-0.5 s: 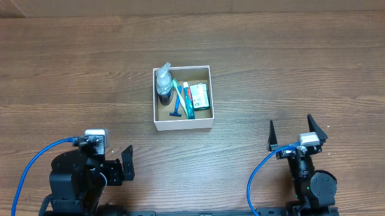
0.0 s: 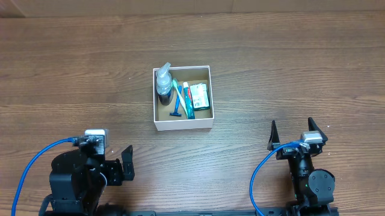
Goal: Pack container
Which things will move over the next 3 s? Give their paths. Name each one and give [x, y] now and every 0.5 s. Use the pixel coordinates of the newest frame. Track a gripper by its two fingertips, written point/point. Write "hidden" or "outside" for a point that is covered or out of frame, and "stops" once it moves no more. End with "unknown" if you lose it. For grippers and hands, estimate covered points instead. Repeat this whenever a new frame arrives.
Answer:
robot's left gripper: [94, 148]/[131, 148] [94, 148]/[131, 148] [94, 150]/[131, 150] [99, 127]/[134, 129] stops

